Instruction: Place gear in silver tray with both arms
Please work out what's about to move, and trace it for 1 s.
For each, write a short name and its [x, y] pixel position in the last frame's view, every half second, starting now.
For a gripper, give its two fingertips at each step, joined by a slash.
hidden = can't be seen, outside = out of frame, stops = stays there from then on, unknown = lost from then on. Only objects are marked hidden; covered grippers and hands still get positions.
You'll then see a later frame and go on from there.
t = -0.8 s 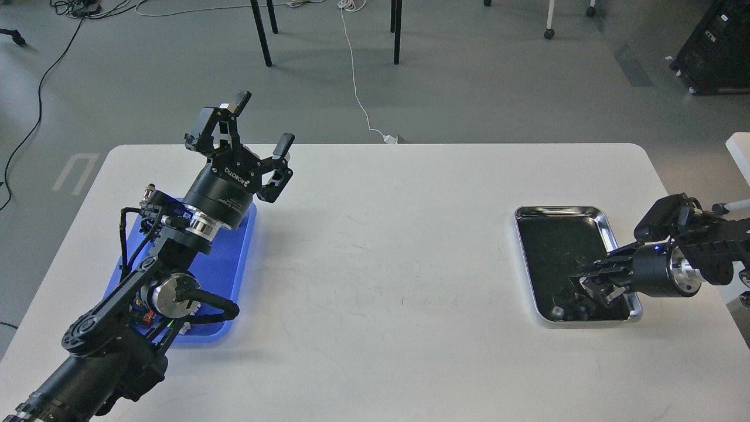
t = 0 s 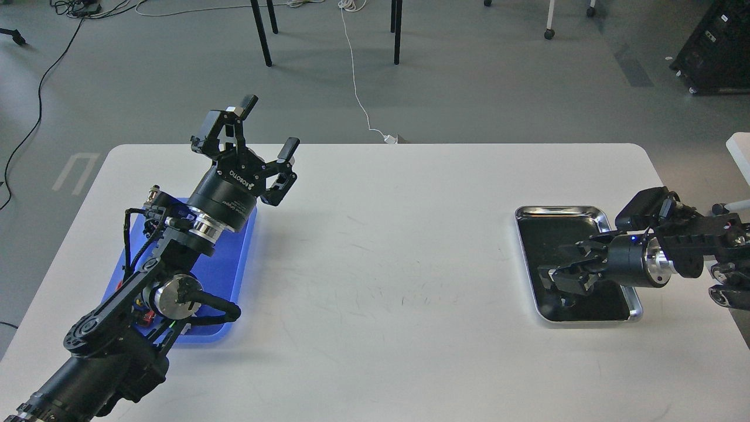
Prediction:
robot's left gripper: [252, 100]/[293, 138] [249, 100]/[289, 139] [267, 132]/[295, 172]
robot's right gripper: [543, 279]/[568, 252] [507, 138]/[527, 157] [544, 120]/[524, 164]

